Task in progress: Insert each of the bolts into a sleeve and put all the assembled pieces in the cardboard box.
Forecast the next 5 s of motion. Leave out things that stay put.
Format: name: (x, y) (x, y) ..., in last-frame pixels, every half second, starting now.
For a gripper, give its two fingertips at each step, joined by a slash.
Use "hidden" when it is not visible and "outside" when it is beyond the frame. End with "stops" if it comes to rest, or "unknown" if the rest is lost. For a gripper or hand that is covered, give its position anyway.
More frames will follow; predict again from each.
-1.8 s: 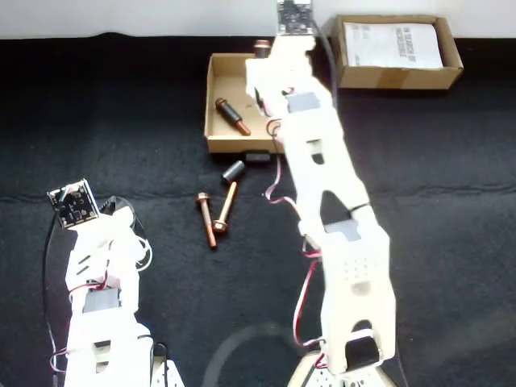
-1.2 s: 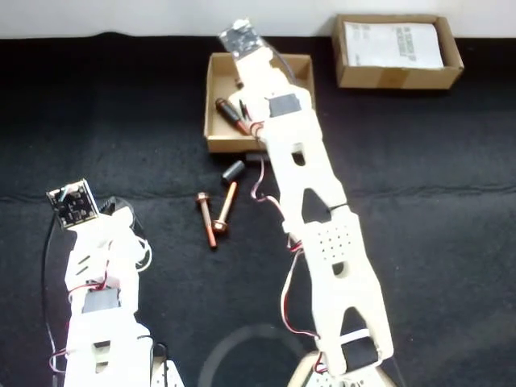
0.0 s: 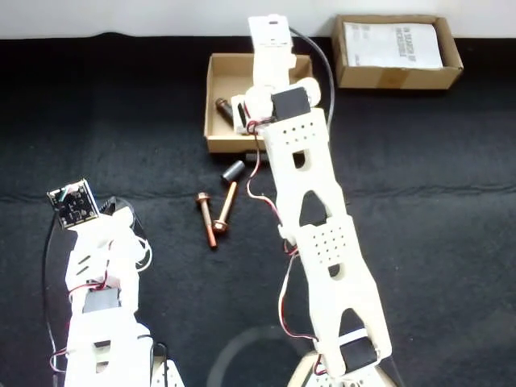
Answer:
black sleeve: (234, 171) (234, 171) hidden hidden hidden hidden hidden hidden (331, 27) (382, 21) hidden
left gripper: (109, 199)/(115, 198) (109, 199)/(115, 198) (109, 199)/(115, 198) (109, 199)/(115, 198) (109, 199)/(115, 198) (109, 199)/(115, 198) (110, 200)/(116, 198) (112, 201)/(118, 199) (116, 203)/(123, 202) (126, 221)/(133, 219) (132, 245)/(139, 243)
right gripper: (249, 123)/(271, 121) (235, 151)/(257, 150) (221, 171)/(245, 169) (222, 171)/(245, 170) (228, 170)/(247, 170) (238, 167)/(253, 165) (253, 141)/(268, 136) (283, 86)/(300, 80) (322, 39)/(344, 32) (417, 49)/(438, 46) (514, 107)/(514, 115)

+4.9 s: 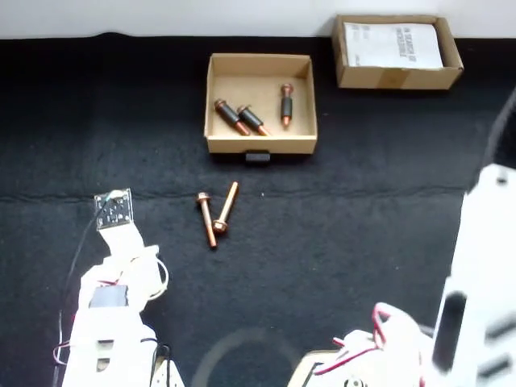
black sleeve: hidden hidden hidden (442, 186) (435, 186) (419, 183) (412, 182) (412, 182) (419, 185) (431, 190) (439, 198)
copper bolt: (227, 208) (227, 208) (227, 208) (227, 208) (228, 209) (243, 216) (252, 219) (252, 219) hidden hidden (270, 217)
left gripper: (131, 244)/(138, 243) (133, 245)/(142, 244) (158, 228)/(172, 226) (199, 199)/(220, 195) (217, 201)/(240, 196) (226, 212)/(250, 208) (226, 222)/(250, 221) (220, 235)/(243, 236) (235, 232)/(258, 235) (248, 220)/(271, 224) (245, 204)/(265, 207)
right gripper: (514, 85)/(514, 93) (514, 195)/(514, 203) (488, 222)/(496, 231) (442, 193)/(462, 206) (418, 181)/(442, 195) (403, 180)/(427, 192) (396, 179)/(419, 190) (396, 179)/(419, 190) (403, 181)/(426, 193) (415, 186)/(437, 199) (424, 193)/(445, 207)

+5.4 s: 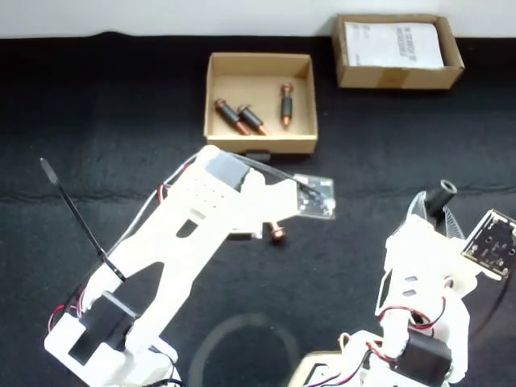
black sleeve: (439, 198) (428, 206) (429, 202) (429, 198) (428, 200) (427, 202) (427, 203) (427, 204) (429, 206) (430, 210) (430, 215)
copper bolt: (270, 217) (270, 217) (270, 216) (270, 215) (281, 211) (291, 206) (292, 206) (292, 206) hidden hidden (255, 173)
left gripper: (244, 225)/(247, 200) (254, 231)/(261, 207) (260, 229)/(267, 204) (265, 226)/(272, 201) (274, 222)/(282, 199) (282, 218)/(291, 197) (285, 215)/(292, 198) (288, 212)/(293, 199) (292, 214)/(297, 203) (285, 206)/(290, 197) (261, 182)/(264, 173)
right gripper: (424, 193)/(446, 207) (414, 202)/(435, 216) (414, 197)/(435, 211) (415, 193)/(435, 206) (414, 195)/(434, 208) (412, 197)/(433, 210) (412, 198)/(433, 212) (412, 200)/(433, 213) (414, 202)/(435, 215) (416, 205)/(437, 219) (416, 212)/(435, 226)

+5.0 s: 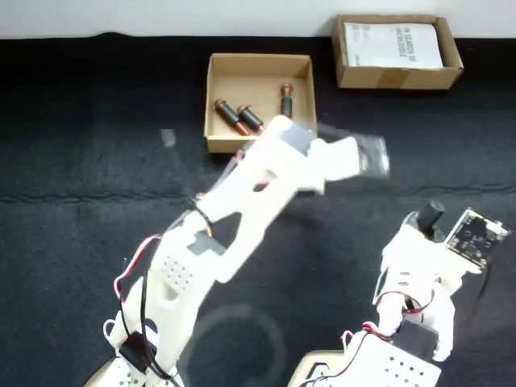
black sleeve: (430, 215) (375, 185) (318, 180) (318, 172) (318, 167) stops
copper bolt: (255, 173) hidden hidden (252, 129) hidden hidden hidden (231, 129) (267, 121) (291, 96) (330, 102)
left gripper: (261, 182)/(264, 173) (250, 143)/(259, 149) (235, 115)/(246, 119) (243, 113)/(254, 115) (250, 109)/(262, 111) (254, 99)/(267, 101) (233, 116)/(247, 119) (223, 127)/(238, 132) (260, 119)/(274, 125) (283, 90)/(299, 99) (322, 92)/(340, 105)
right gripper: (416, 212)/(435, 226) (361, 184)/(384, 191) (306, 181)/(327, 183) (305, 172)/(327, 174) (306, 167)/(328, 169) stops

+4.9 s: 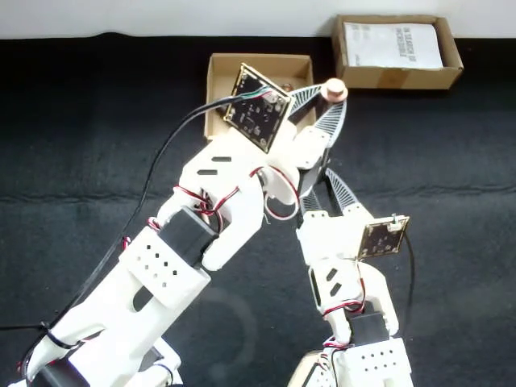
black sleeve: (318, 167) hidden hidden hidden hidden hidden (319, 182) (319, 183) (320, 178) (320, 148) (308, 124)
copper bolt: (331, 98) (328, 118) (332, 119) (336, 120) (340, 121) (318, 160) (322, 177) (322, 178) (322, 174) (322, 142) (310, 120)
left gripper: (322, 88)/(341, 102) (321, 110)/(338, 121) (325, 111)/(342, 122) (330, 112)/(345, 124) (334, 113)/(349, 125) (311, 154)/(327, 164) (304, 182)/(331, 201) (243, 153)/(258, 158) (136, 143)/(143, 142) (91, 175)/(97, 174) (88, 206)/(94, 205)
right gripper: (306, 167)/(328, 169) (306, 167)/(328, 169) (306, 167)/(328, 169) (306, 167)/(328, 169) (306, 167)/(328, 169) (303, 168)/(326, 171) (303, 168)/(328, 172) (303, 169)/(328, 173) (305, 170)/(330, 175) (305, 144)/(330, 147) (298, 126)/(319, 126)

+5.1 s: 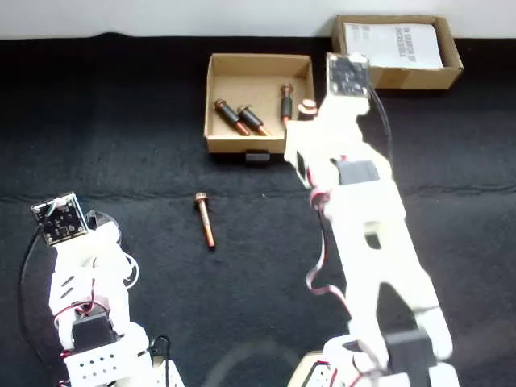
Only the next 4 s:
black sleeve: (306, 120) hidden hidden hidden hidden hidden hidden (261, 109) hidden
copper bolt: (306, 116) (292, 90) (284, 100) (266, 116) hidden hidden (264, 117) (262, 110) hidden
left gripper: (89, 212)/(96, 211) (98, 219)/(104, 219) (98, 219)/(104, 219) (98, 219)/(104, 219) (98, 219)/(104, 219) (97, 219)/(104, 219) (95, 220)/(102, 219) (96, 222)/(102, 221) (97, 223)/(109, 220)
right gripper: (296, 123)/(316, 122) (283, 94)/(301, 92) (277, 102)/(293, 99) (262, 121)/(277, 111) (261, 134)/(278, 119) (257, 168)/(269, 149) (258, 168)/(268, 148) (256, 160)/(264, 145) (256, 154)/(264, 140)

